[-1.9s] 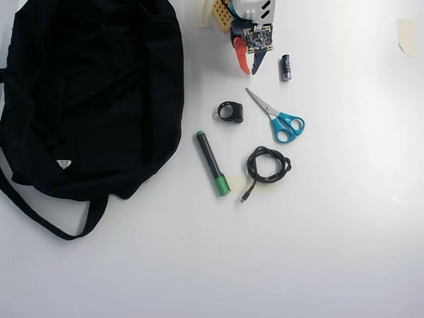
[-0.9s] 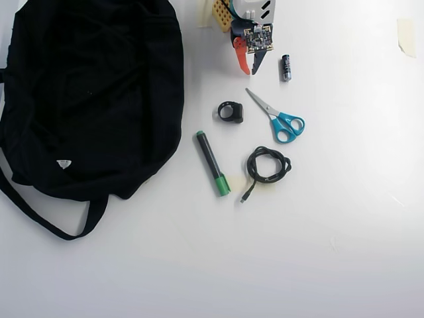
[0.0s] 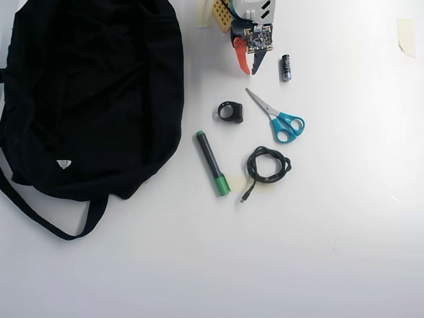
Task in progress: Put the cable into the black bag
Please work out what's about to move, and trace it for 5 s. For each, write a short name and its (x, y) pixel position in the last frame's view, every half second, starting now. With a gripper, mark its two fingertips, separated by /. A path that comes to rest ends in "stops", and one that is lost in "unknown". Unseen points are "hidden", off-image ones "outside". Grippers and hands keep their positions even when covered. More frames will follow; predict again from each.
gripper: (251, 76)/(251, 76) (252, 76)/(252, 76) (259, 100)/(259, 100) (259, 114)/(259, 114) (254, 142)/(254, 142) (261, 166)/(261, 166) (264, 186)/(264, 186) (235, 180)/(235, 180) (246, 147)/(246, 147) (280, 122)/(279, 122) (266, 123)/(266, 123)

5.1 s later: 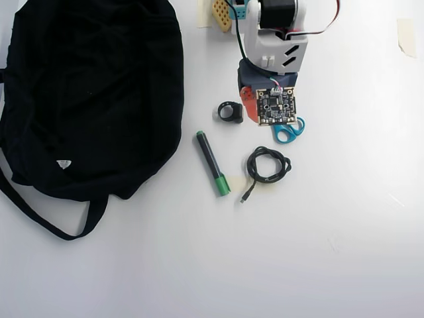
gripper: (262, 129)/(262, 129) (252, 156)/(246, 158) (266, 156)/(254, 163) (273, 154)/(258, 164) (269, 162)/(253, 170) (258, 163)/(242, 170) (259, 163)/(243, 170) (264, 164)/(249, 172) (267, 163)/(251, 172) (266, 163)/(251, 172) (266, 163)/(258, 168)

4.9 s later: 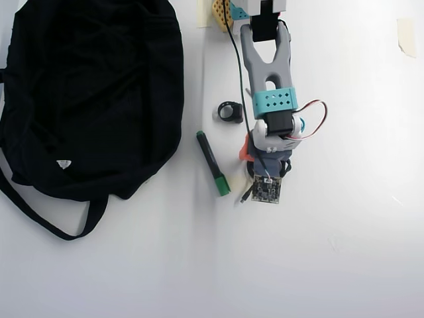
coiled black cable: (267, 169) (275, 168) (282, 167) (290, 166) (289, 158) (274, 143) (234, 119) (175, 85) (119, 58) (105, 60) (105, 60)
gripper: (266, 163)/(254, 170) (266, 163)/(265, 164) (269, 166)/(268, 167) (276, 161)/(275, 161) (279, 160)/(278, 160) (258, 138)/(258, 138) (220, 111)/(220, 111) (168, 84)/(167, 84) (94, 49)/(94, 49) (122, 52)/(105, 41) (239, 100)/(239, 100)

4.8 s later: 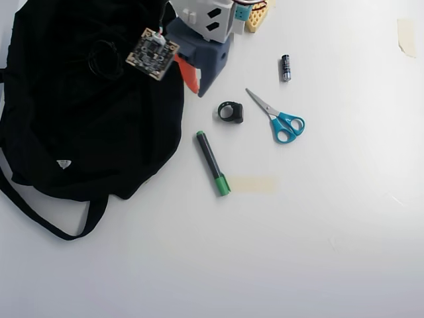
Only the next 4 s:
gripper: (207, 101)/(207, 101) (263, 88)/(263, 88) (258, 84)/(258, 84) (253, 80)/(253, 80) (248, 75)/(248, 75) (246, 78)/(246, 78) stops

